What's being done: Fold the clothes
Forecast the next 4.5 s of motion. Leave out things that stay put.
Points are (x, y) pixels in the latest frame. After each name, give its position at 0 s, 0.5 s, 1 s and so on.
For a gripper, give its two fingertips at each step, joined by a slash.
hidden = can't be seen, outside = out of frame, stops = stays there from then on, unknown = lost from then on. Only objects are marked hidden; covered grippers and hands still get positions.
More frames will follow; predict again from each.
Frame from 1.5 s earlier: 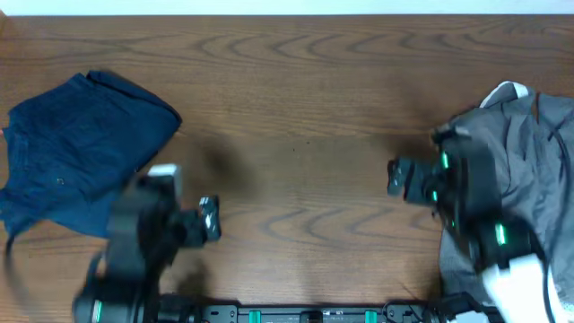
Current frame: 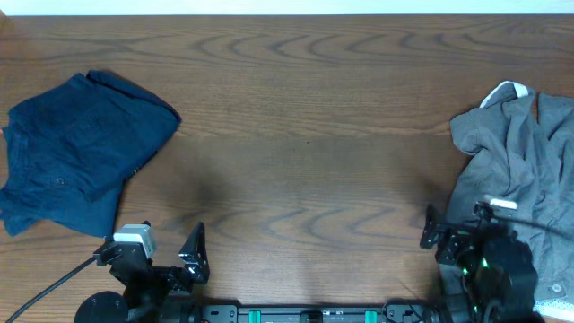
robot's left gripper: (152, 224)/(202, 225) (152, 224)/(202, 225) (152, 224)/(202, 225) (152, 224)/(202, 225) (152, 224)/(202, 225) (152, 224)/(202, 225) (147, 213)/(194, 206) (153, 186)/(197, 180) stops
robot's right gripper: (432, 205)/(483, 214) (430, 179)/(480, 184) (419, 178)/(467, 180) (416, 179)/(465, 179) stops

